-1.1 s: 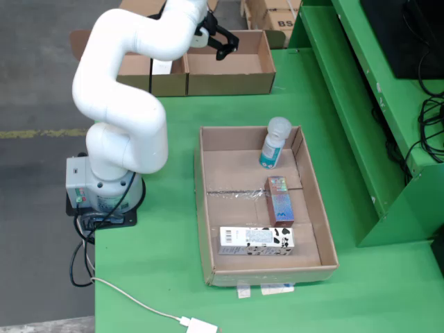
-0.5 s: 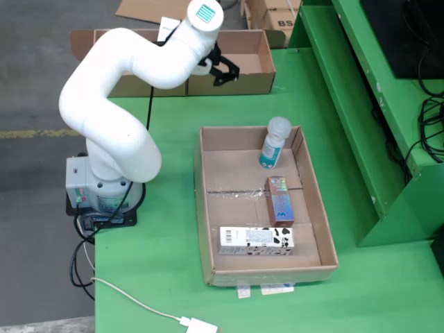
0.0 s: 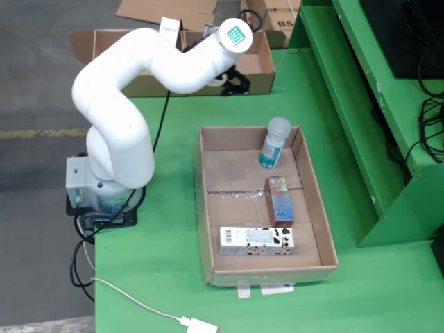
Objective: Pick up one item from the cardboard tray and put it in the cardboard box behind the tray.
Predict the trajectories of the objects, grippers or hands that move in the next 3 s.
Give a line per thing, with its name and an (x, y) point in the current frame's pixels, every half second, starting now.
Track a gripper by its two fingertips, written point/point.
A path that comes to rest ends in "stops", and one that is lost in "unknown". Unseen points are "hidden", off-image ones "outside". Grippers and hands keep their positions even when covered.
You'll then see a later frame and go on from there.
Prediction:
black two-finger gripper: (230, 92)/(176, 60) (251, 118)/(192, 79) (273, 145)/(207, 98) (278, 179)/(211, 116) (269, 211)/(209, 133) (247, 246)/(204, 153) (220, 270)/(196, 166)

